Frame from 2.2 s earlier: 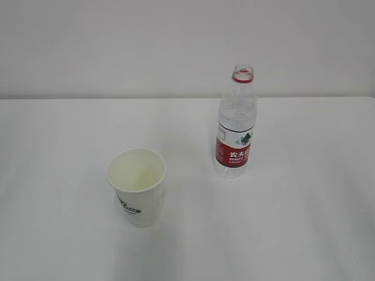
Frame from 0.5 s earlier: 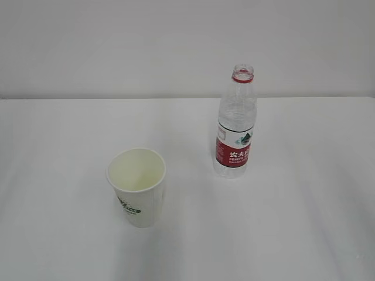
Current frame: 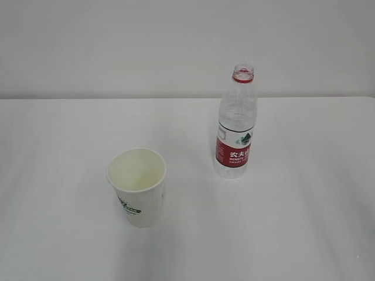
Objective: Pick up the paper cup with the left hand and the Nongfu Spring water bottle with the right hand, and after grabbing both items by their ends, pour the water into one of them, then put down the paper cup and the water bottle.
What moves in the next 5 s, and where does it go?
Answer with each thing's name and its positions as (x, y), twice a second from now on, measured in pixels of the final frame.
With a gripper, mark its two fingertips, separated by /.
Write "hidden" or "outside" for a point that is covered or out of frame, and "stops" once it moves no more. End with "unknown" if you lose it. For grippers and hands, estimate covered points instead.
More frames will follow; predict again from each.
robot's left gripper: outside outside outside outside outside outside (24, 153)/(56, 159) (24, 202)/(55, 211) (47, 186)/(75, 199) (50, 186)/(77, 199) (50, 186)/(78, 199)
robot's right gripper: outside outside outside (357, 55)/outside (327, 83)/(367, 65) (317, 120)/(354, 107) (307, 159)/(342, 147) (294, 191)/(324, 177) (284, 184)/(313, 166) (281, 187)/(309, 164) (273, 189)/(300, 170)

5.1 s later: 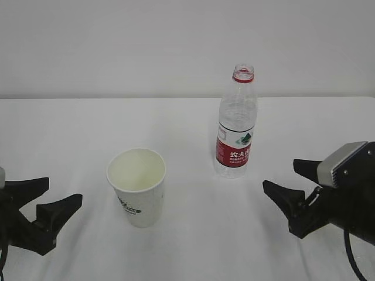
clear water bottle with red label: (236, 124) (236, 124) (236, 124) (234, 123) (233, 123) (233, 122) (233, 122) (231, 123) (228, 126) (231, 101) (241, 77)
robot's left gripper: (50, 186)/(78, 199) (50, 186)/(78, 199) (50, 186)/(77, 199) (50, 185)/(78, 199) (51, 186)/(78, 199) (51, 186)/(78, 199) (51, 186)/(78, 199) (52, 186)/(79, 200) (56, 188)/(82, 203) (63, 191)/(88, 208) (72, 196)/(95, 217)
robot's right gripper: (267, 188)/(292, 169) (252, 166)/(275, 147) (239, 160)/(264, 140) (227, 154)/(250, 135) (214, 139)/(237, 120) (214, 137)/(236, 120) (212, 145)/(233, 131) (212, 145)/(228, 132) (210, 147)/(225, 134) (212, 123)/(228, 108) (218, 105)/(235, 89)

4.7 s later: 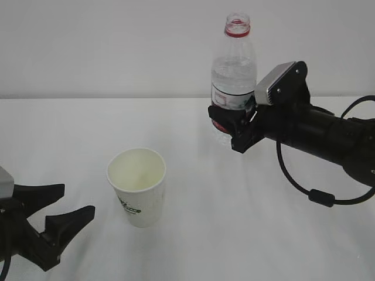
white paper cup: (137, 186) (137, 186) (137, 186) (137, 186) (137, 186) (139, 185) (141, 183) (144, 181) (148, 179) (152, 177) (156, 174)
clear water bottle with red label: (234, 83) (247, 73) (262, 80) (268, 73) (270, 70) stops
robot's left gripper: (65, 192)/(90, 210) (73, 197)/(97, 219) (78, 201)/(101, 225) (93, 207)/(114, 235) (101, 194)/(124, 220) (109, 188)/(132, 213) (117, 182)/(138, 206) (124, 175)/(145, 200) (129, 176)/(149, 201) (139, 165)/(157, 191) (142, 172)/(159, 200)
robot's right gripper: (213, 110)/(230, 94) (222, 104)/(240, 88) (234, 117)/(253, 99) (239, 108)/(260, 90) stops

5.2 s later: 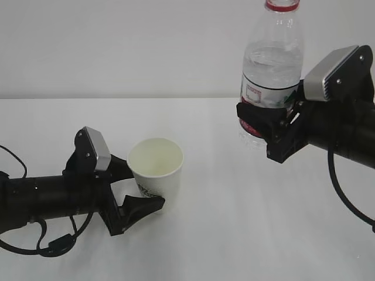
white paper cup: (156, 174) (172, 179) (177, 181) (178, 180) (170, 165) (147, 155) (141, 149) (147, 154) (166, 173) (169, 172) (180, 189)
clear water bottle with red label: (271, 69) (271, 69) (271, 69) (271, 69) (272, 69) (274, 67) (269, 72) (265, 77) (282, 65) (290, 60) (294, 60)
robot's left gripper: (145, 172)/(160, 200) (163, 174)/(178, 205) (170, 184)/(183, 211) (171, 183)/(184, 208) (167, 171)/(180, 196) (147, 165)/(163, 188) (143, 155)/(158, 182) (147, 159)/(159, 194) (168, 179)/(178, 222) (171, 178)/(182, 223) (181, 193)/(191, 247)
robot's right gripper: (241, 108)/(262, 90) (241, 108)/(262, 90) (241, 108)/(262, 90) (241, 108)/(262, 90) (242, 108)/(262, 90) (243, 106)/(263, 89) (240, 111)/(260, 92) (236, 118)/(254, 97) (252, 108)/(272, 81) (259, 108)/(279, 77) (259, 110)/(279, 79)

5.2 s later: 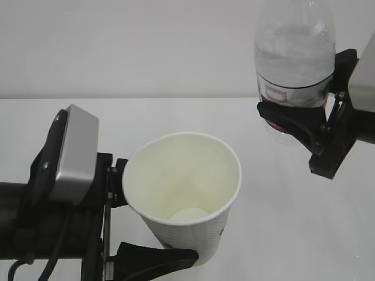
white paper cup: (183, 195) (185, 195) (187, 193) (186, 194) (187, 195) (188, 196) (189, 196) stops
clear water bottle with red label: (295, 60) (296, 62) (296, 63) (293, 64) (289, 69) (287, 63) (286, 60) (284, 60) (282, 60) (278, 58) (274, 56)
robot's left gripper: (182, 198)/(193, 252) (181, 199)/(192, 252) (181, 196)/(192, 247) (180, 197)/(191, 248) (183, 198)/(193, 250) (184, 199)/(193, 251) (185, 199)/(194, 252) (188, 200)/(197, 254) stops
robot's right gripper: (262, 107)/(282, 75) (266, 109)/(285, 75) (267, 109)/(286, 76) (269, 111)/(287, 75) (270, 113)/(286, 74) (271, 109)/(285, 69) (272, 93)/(286, 51) (269, 92)/(282, 48) (265, 90)/(279, 46) (269, 91)/(283, 48) (265, 88)/(278, 45)

